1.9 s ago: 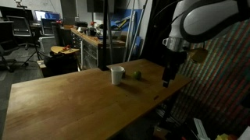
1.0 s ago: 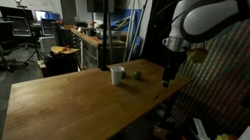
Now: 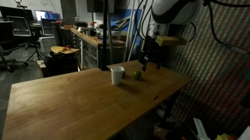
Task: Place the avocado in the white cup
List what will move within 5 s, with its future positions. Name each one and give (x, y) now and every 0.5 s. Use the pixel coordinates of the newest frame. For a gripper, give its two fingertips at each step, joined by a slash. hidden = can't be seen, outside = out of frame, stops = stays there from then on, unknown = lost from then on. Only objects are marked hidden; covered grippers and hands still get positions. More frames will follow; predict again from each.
green avocado: (137, 75) (137, 75) (137, 75) (137, 75) (137, 75) (137, 75) (137, 75) (137, 75) (137, 73) (136, 64) (132, 58)
gripper: (158, 69)/(145, 71) (148, 72)/(134, 72) (146, 70)/(132, 68) (143, 67)/(130, 64) (145, 67)/(133, 64) (142, 70)/(131, 68) (143, 73)/(132, 71) (142, 75)/(134, 74) (141, 74)/(134, 73) (140, 65)/(132, 64) (137, 58)/(128, 58)

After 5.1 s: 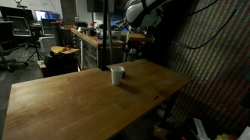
green avocado: (131, 58) (125, 57) (126, 59) (128, 62) (127, 62) (123, 63) (121, 65) (118, 69) (117, 72) stops
gripper: (136, 57)/(127, 57) (130, 55)/(120, 57) (132, 60)/(122, 63) (135, 62)/(127, 65) (134, 59)/(126, 63) (130, 60)/(123, 64) (128, 62)/(121, 66) (126, 63)/(119, 68) (124, 58)/(115, 63) (121, 52)/(110, 55) (121, 53)/(110, 57)

